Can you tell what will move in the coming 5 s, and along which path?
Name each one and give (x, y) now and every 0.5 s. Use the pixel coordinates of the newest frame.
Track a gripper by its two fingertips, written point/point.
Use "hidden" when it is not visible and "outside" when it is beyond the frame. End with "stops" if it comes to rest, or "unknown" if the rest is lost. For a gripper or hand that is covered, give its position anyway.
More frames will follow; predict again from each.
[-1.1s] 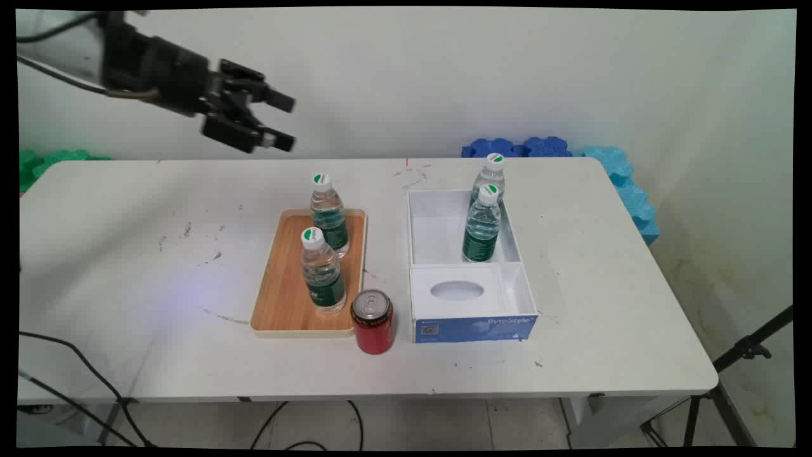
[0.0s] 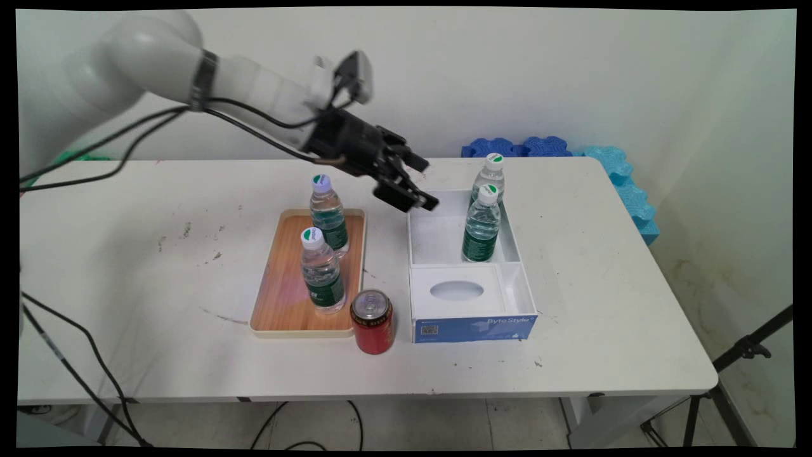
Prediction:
clear water bottle with green label: (482, 227) (482, 227) (483, 227) (485, 227) (482, 221) (438, 181) (346, 165) (245, 156) (227, 176) (230, 205) (245, 233)
black robot gripper: (436, 203)/(426, 165) (462, 220)/(452, 183) (478, 226)/(468, 193) (490, 228)/(481, 201) (488, 222)/(479, 195) (441, 181)/(435, 156) (340, 163)/(337, 134) (228, 153)/(227, 116) (209, 175)/(209, 138) (214, 206)/(214, 170) (232, 235)/(232, 200)

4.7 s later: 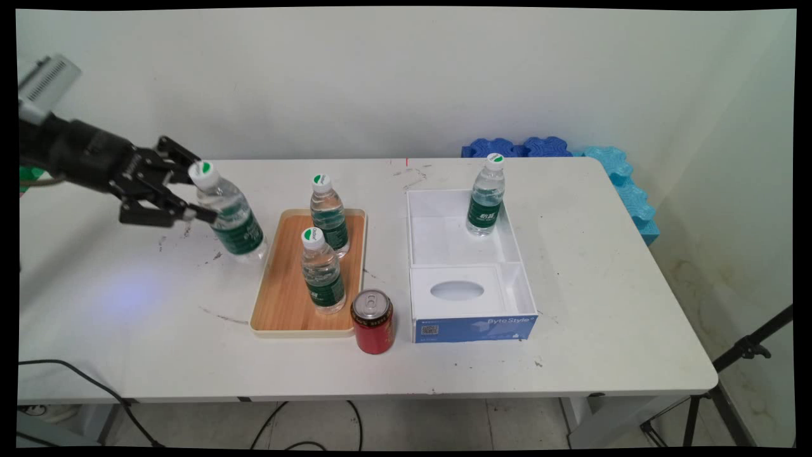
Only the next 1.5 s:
clear water bottle with green label: (231, 215) (252, 242) (270, 262) (279, 269)
black robot gripper: (216, 216)/(216, 180) (240, 244)/(240, 210) (260, 266)/(260, 231) (269, 274)/(270, 237)

